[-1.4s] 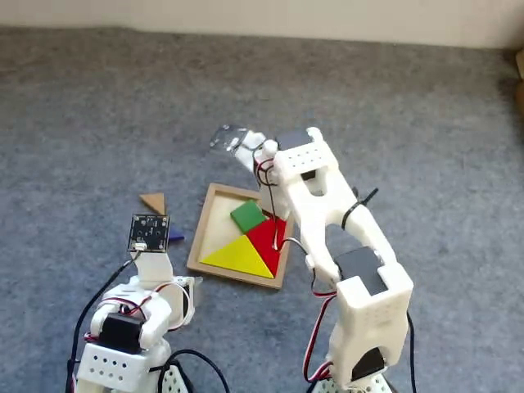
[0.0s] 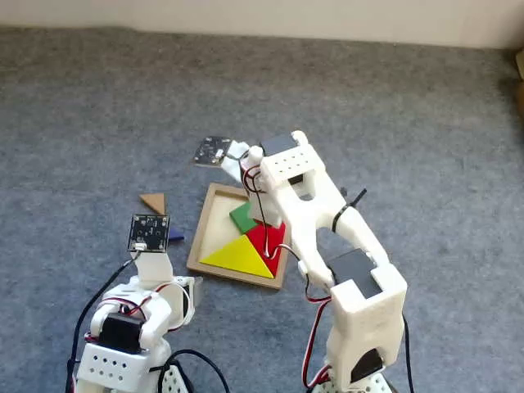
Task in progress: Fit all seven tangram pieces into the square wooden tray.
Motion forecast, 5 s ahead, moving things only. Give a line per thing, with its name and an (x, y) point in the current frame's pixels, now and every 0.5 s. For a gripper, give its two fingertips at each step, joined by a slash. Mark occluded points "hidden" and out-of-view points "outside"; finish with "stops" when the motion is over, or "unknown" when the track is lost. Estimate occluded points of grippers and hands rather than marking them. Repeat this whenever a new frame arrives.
left gripper: (159, 272)/(166, 273) (159, 272)/(166, 273) (159, 272)/(166, 273) (159, 272)/(166, 273) (159, 272)/(166, 273) (159, 272)/(166, 273) (159, 272)/(166, 273) (159, 272)/(166, 273) (159, 272)/(166, 273) (159, 271)/(166, 273) (125, 262)/(133, 264)
right gripper: (261, 218)/(268, 212) (281, 220)/(289, 214) (301, 223)/(310, 216) (322, 238)/(332, 230) (328, 250)/(344, 241) (337, 251)/(354, 247) (338, 255)/(356, 256) (341, 259)/(358, 261) (352, 277)/(361, 277) stops

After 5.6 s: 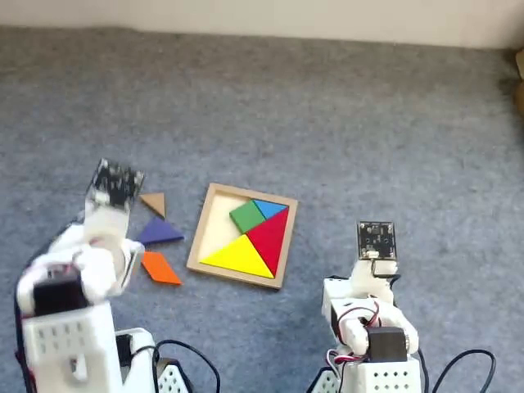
left gripper: (105, 233)/(120, 237) (110, 228)/(157, 239) (126, 229)/(163, 249) (142, 220)/(170, 245) (152, 221)/(178, 247) (155, 224)/(173, 245) (155, 223)/(176, 245) (154, 222)/(179, 245) (155, 222)/(179, 244) (156, 222)/(171, 238) (146, 215)/(159, 228)

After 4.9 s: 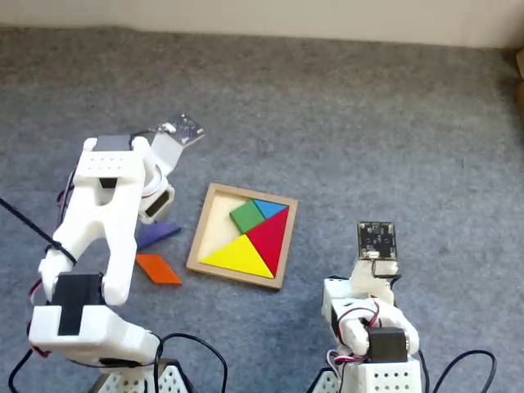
purple triangle: (153, 234) (153, 234) (153, 234) (155, 234) (160, 232) (167, 223) (168, 228) (164, 233) (162, 233) (160, 228) (165, 223)
left gripper: (146, 215)/(156, 225) (145, 213)/(174, 238) (142, 223)/(169, 248) (146, 226)/(168, 249) (153, 223)/(167, 238) (161, 209)/(170, 218) (174, 201)/(192, 217) (150, 223)/(177, 247) (153, 223)/(179, 247) (154, 220)/(173, 240) (161, 217)/(175, 232)

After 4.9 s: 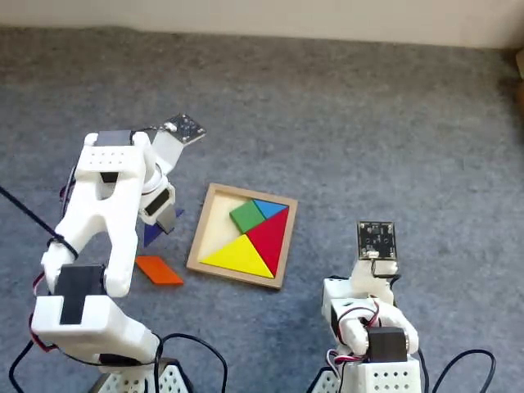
purple triangle: (158, 225) (192, 216) (213, 201) (223, 210) (221, 211) (222, 207) (225, 202) stops
left gripper: (154, 219)/(169, 233) (187, 210)/(201, 226) (208, 194)/(223, 210) (215, 189)/(230, 205) (213, 201)/(228, 218) (206, 193)/(224, 211) (196, 179)/(219, 198) (148, 186)/(178, 203) (129, 222)/(168, 234) (129, 255)/(170, 265) (130, 259)/(168, 262)

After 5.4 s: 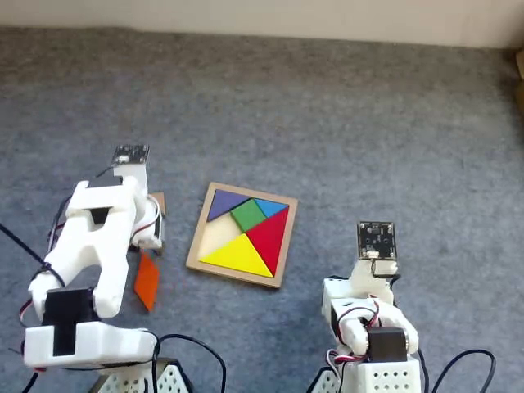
orange parallelogram: (147, 281) (147, 281) (137, 284) (136, 277) (138, 234) (191, 232) (205, 234) (210, 238) (211, 238) stops
left gripper: (133, 249)/(161, 253) (129, 237)/(174, 247) (128, 277)/(167, 292) (129, 268)/(148, 276) (132, 225)/(151, 233) (188, 222)/(207, 230) (203, 223)/(224, 232) (208, 225)/(230, 234) (206, 217)/(221, 224) (200, 222)/(211, 228) (201, 235)/(212, 240)

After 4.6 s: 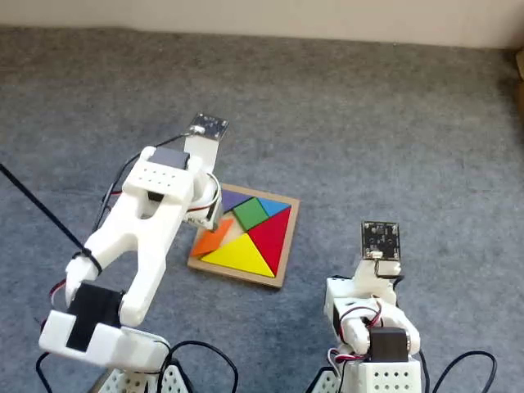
small brown triangle: hidden hidden hidden hidden (155, 202) (155, 202) (155, 202) (152, 202) (147, 202) (150, 199) (176, 197)
left gripper: (198, 223)/(210, 229) (201, 238)/(212, 243) (193, 226)/(203, 230) (180, 216)/(191, 219) (156, 208)/(169, 208) (139, 206)/(162, 201) (132, 208)/(170, 197) (132, 206)/(166, 198) (133, 204)/(160, 199) (141, 199)/(163, 198) (166, 195)/(187, 198)

